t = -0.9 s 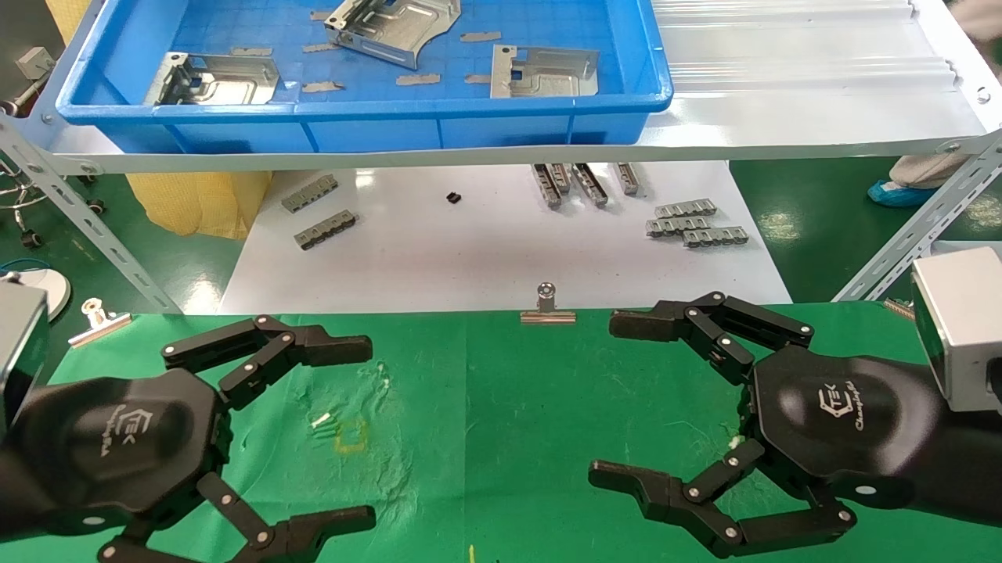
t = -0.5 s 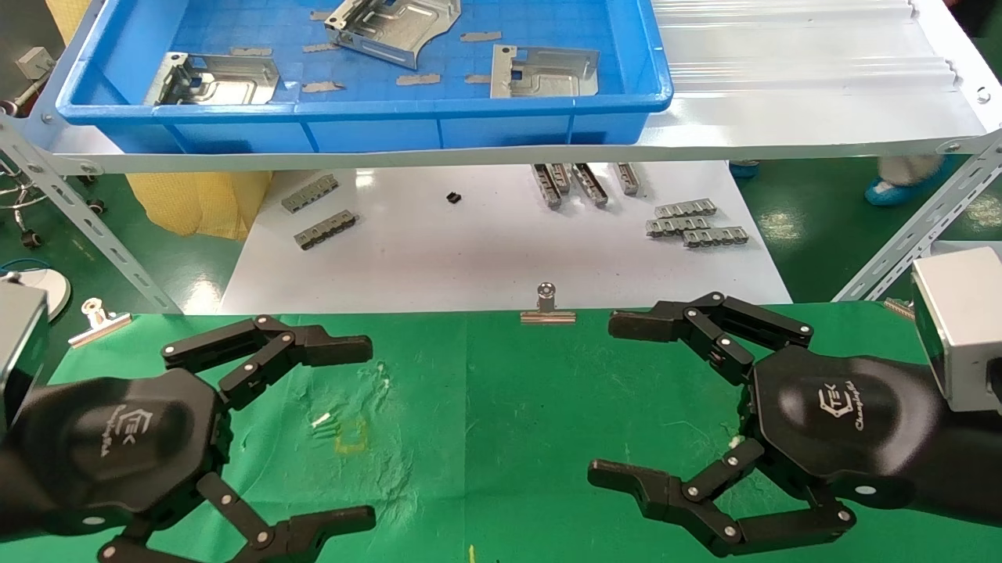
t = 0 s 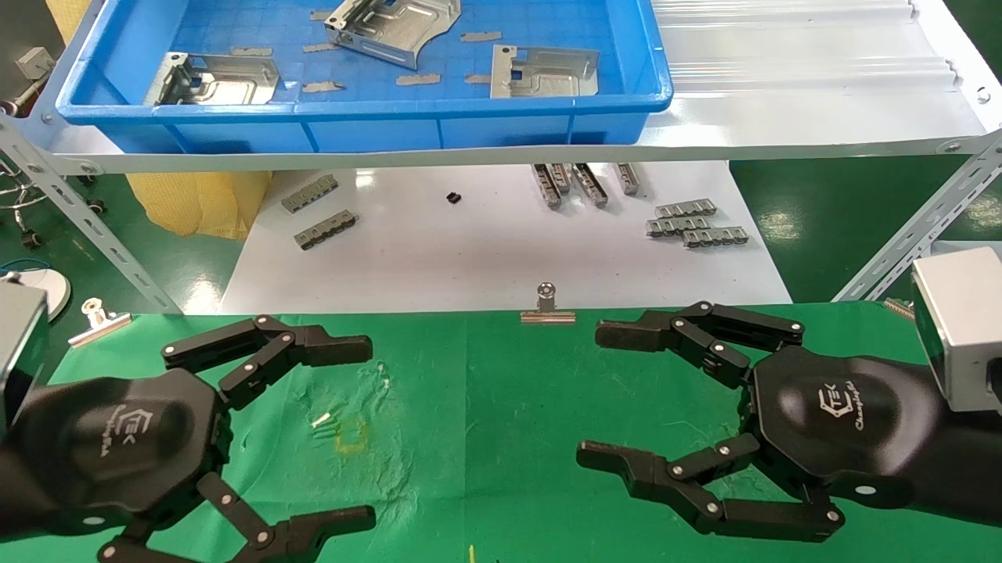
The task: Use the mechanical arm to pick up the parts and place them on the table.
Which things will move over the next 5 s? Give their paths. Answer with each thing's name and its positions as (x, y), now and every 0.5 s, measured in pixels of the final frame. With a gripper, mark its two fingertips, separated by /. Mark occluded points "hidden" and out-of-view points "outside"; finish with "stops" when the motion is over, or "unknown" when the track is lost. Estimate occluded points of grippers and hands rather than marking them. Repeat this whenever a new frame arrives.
stamped metal bracket with curved cutout: (394, 23) (394, 23) (394, 23) (394, 23) (394, 23) (394, 23) (394, 23) (397, 9) (398, 2) (377, 72) (337, 250)
robot's left gripper: (376, 486)/(370, 350) (376, 486)/(370, 350) (387, 351)/(367, 244) (401, 11)/outside outside outside outside outside outside outside (333, 212)/(330, 199)
robot's right gripper: (645, 441)/(649, 343) (632, 413)/(635, 362) (629, 393)/(630, 379) (629, 388)/(629, 383) (629, 389)/(630, 383) (629, 397)/(631, 375) (635, 421)/(639, 356) (649, 446)/(653, 340) (654, 453)/(657, 336) stops

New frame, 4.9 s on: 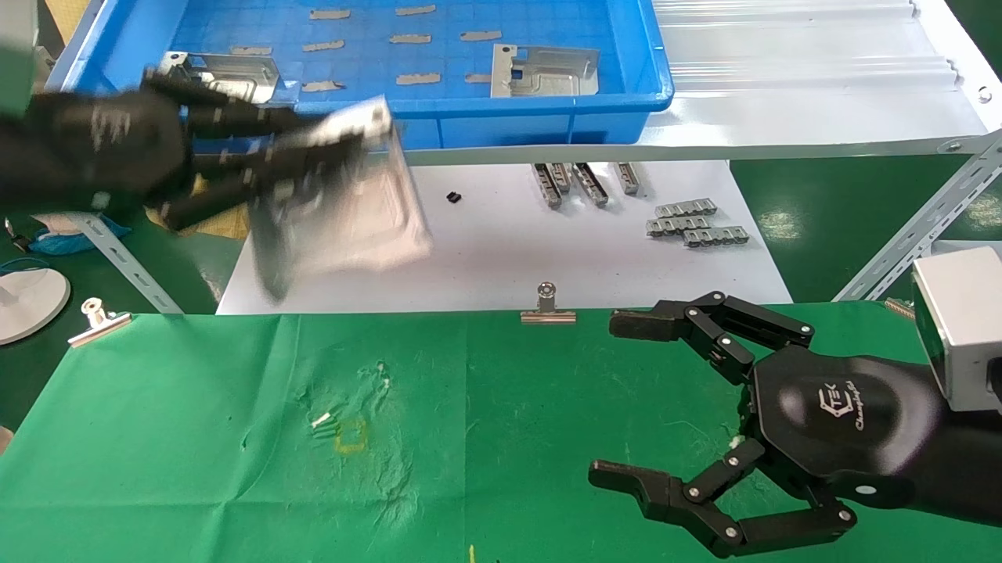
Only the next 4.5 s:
stamped metal bracket with curved cutout: (340, 199) (324, 455) (334, 452) (343, 449) stops
robot's left gripper: (334, 149)/(330, 136) (344, 373)/(343, 362) (358, 394)/(358, 384) (366, 393)/(364, 373) (359, 385)/(348, 341) (365, 382)/(347, 318) (369, 376)/(349, 300) (371, 390)/(354, 299) (375, 457)/(366, 334) (377, 505)/(373, 360)

